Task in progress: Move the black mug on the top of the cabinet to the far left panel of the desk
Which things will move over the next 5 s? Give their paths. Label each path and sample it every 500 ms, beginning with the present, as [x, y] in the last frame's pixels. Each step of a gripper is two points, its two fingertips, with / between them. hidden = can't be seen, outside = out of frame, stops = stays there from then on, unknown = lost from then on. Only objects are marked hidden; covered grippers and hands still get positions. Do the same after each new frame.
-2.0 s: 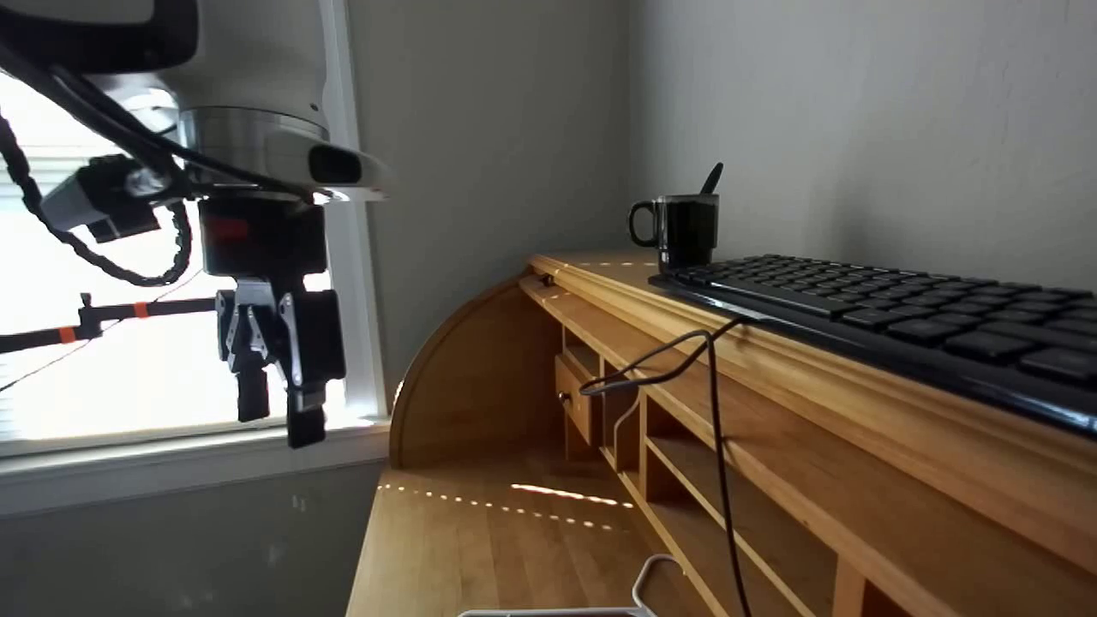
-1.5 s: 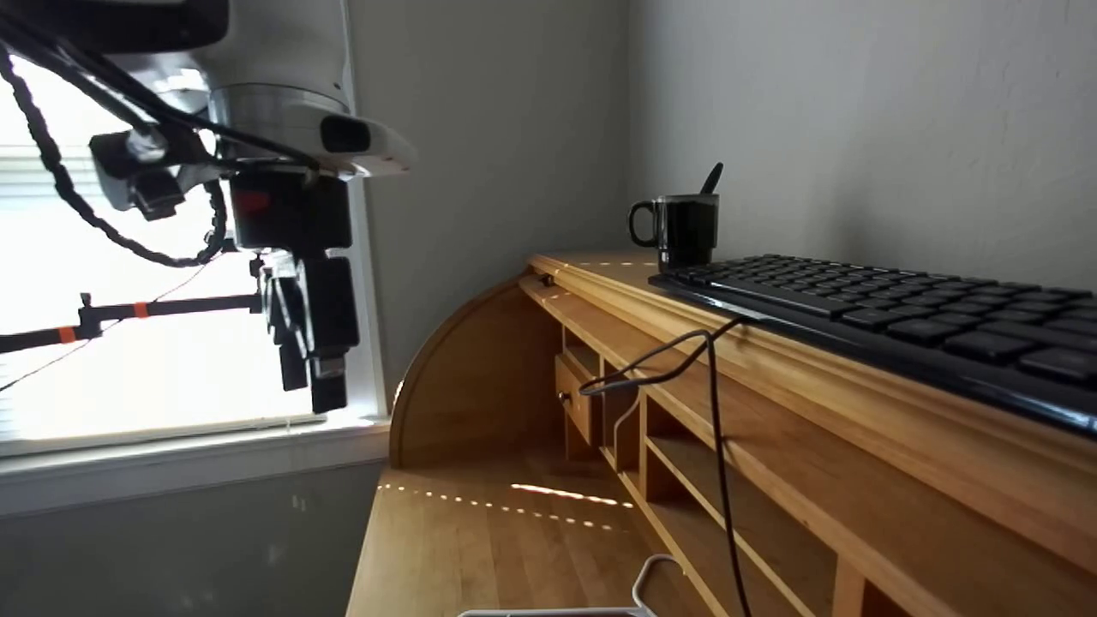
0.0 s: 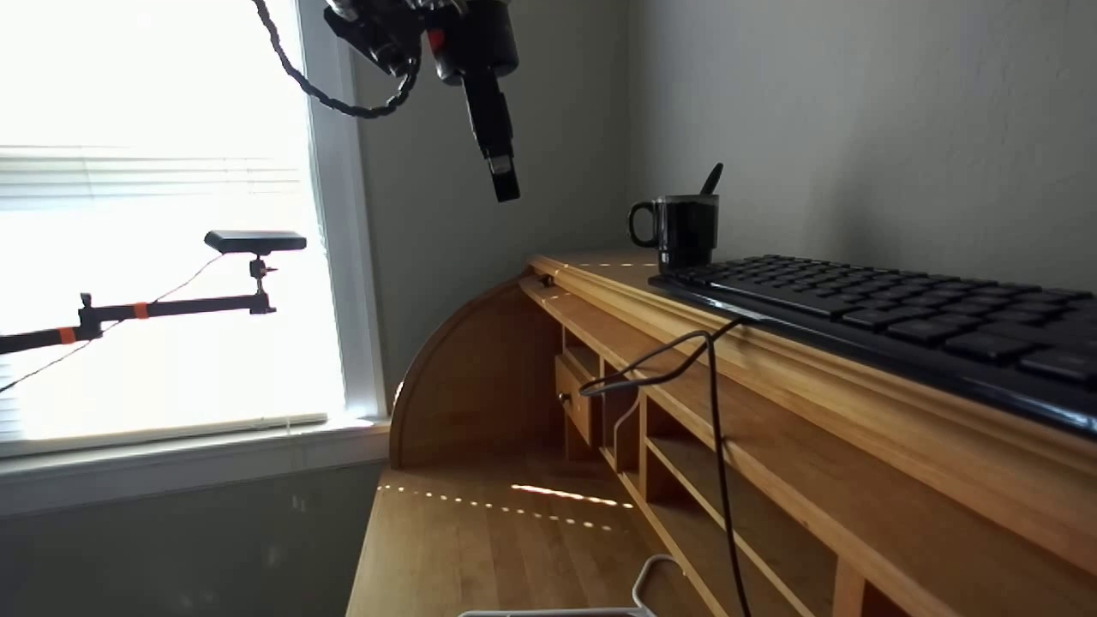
black mug with utensil: [682, 231] [682, 231] [682, 231] [683, 231] [686, 231] [666, 218] [567, 198] [519, 249] [497, 322] [487, 357] [475, 394]
gripper: [513, 201]/[513, 198] [573, 198]/[569, 190] [622, 203]/[612, 198] [649, 213]/[641, 211] [657, 215]/[650, 214] [645, 209]/[643, 208] [536, 169]/[533, 169] [467, 226]/[461, 227] [478, 317]/[471, 316] [480, 340]/[473, 338] [455, 389]/[448, 389]

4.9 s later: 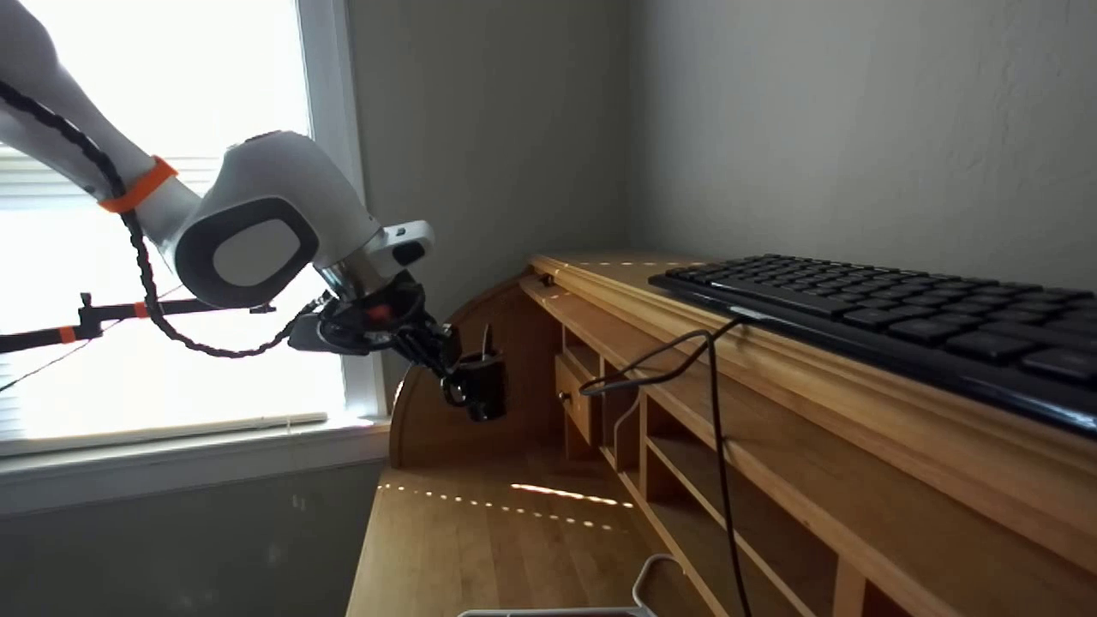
black mug with utensil: [478, 387] [457, 440] [467, 444] [485, 437] [496, 429] [511, 427] [525, 425] [534, 427] [540, 430] stops
gripper: [460, 380]/[453, 379] [437, 437]/[429, 436] [464, 439]/[456, 438] [481, 429]/[474, 428] [480, 428]/[473, 427] [497, 422]/[490, 421] [510, 421]/[504, 420] [525, 419]/[519, 417] [524, 425]/[518, 423] [527, 430]/[521, 427] [538, 427]/[518, 418]

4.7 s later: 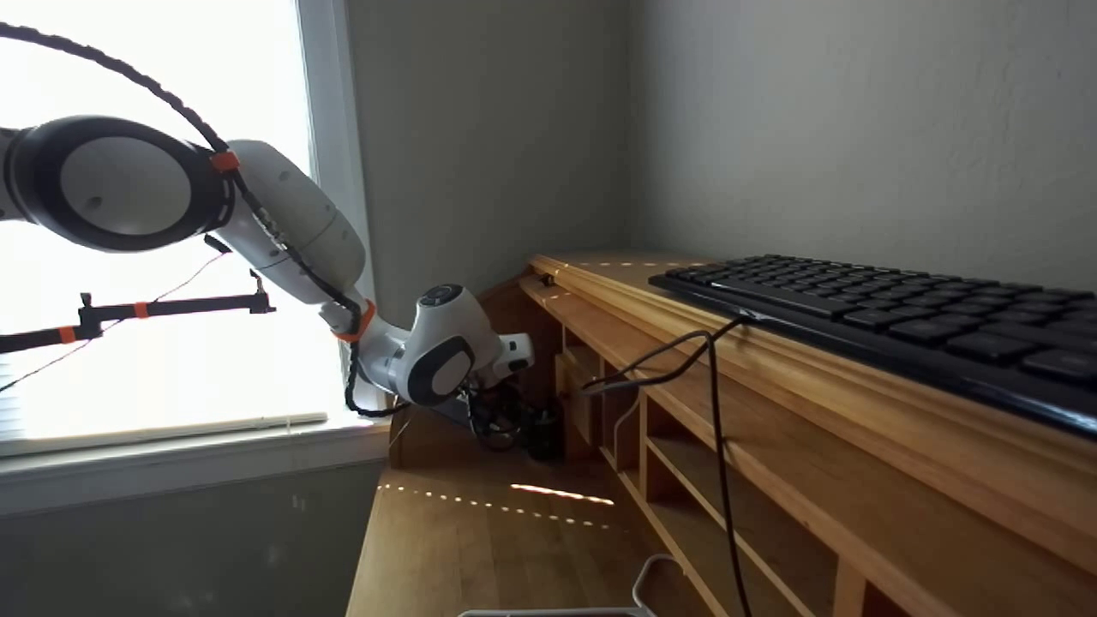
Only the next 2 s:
gripper: [529, 430]/[521, 427] [539, 426]/[512, 415] [498, 413]/[465, 403] [462, 383]/[429, 385] [395, 309]/[373, 317]

